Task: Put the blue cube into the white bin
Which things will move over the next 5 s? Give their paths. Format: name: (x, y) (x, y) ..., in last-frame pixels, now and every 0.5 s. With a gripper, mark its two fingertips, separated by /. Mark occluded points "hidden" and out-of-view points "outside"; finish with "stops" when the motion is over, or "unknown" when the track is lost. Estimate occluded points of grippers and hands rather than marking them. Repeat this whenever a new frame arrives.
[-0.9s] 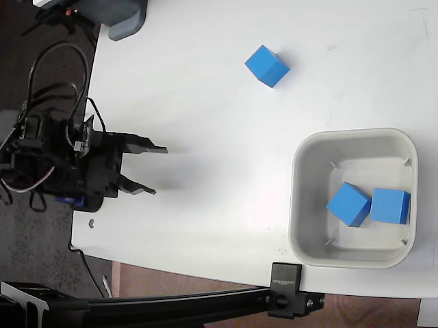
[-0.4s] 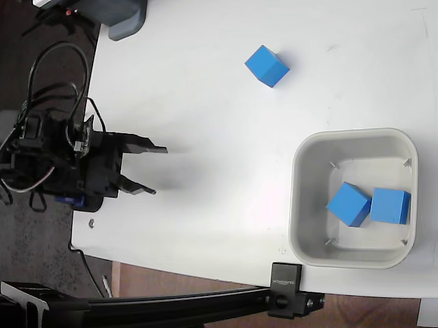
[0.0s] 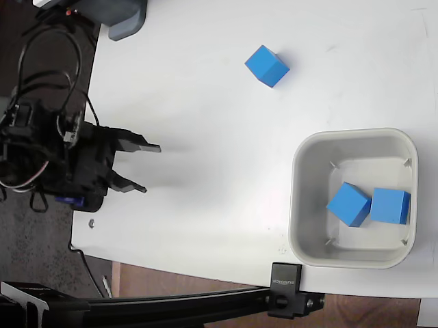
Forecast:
blue cube: (267, 66) (267, 66) (267, 66) (267, 66) (267, 66) (267, 66) (268, 68) (267, 67) (246, 103) (277, 148) (334, 174)
black robot gripper: (160, 148)/(146, 190) (193, 97)/(191, 139) (217, 50)/(231, 83) (234, 42)/(253, 72) (247, 40)/(267, 69) (254, 43)/(275, 73) (261, 48)/(280, 75) (262, 49)/(279, 73) (240, 80)/(254, 117) (274, 122)/(285, 167) (283, 134)/(285, 192)

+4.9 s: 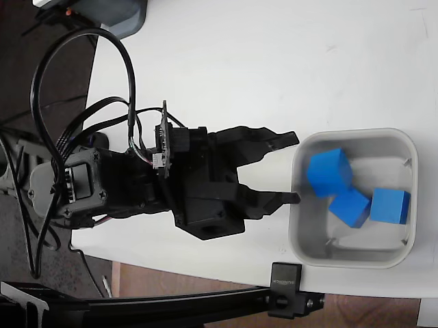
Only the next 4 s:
blue cube: (329, 173) (352, 177) stops
blue cube: (350, 206) (352, 215) stops
black robot gripper: (297, 138)/(299, 198) (229, 116)/(227, 169) (164, 146)/(157, 191) (165, 148)/(156, 192) (166, 151)/(156, 194) stops

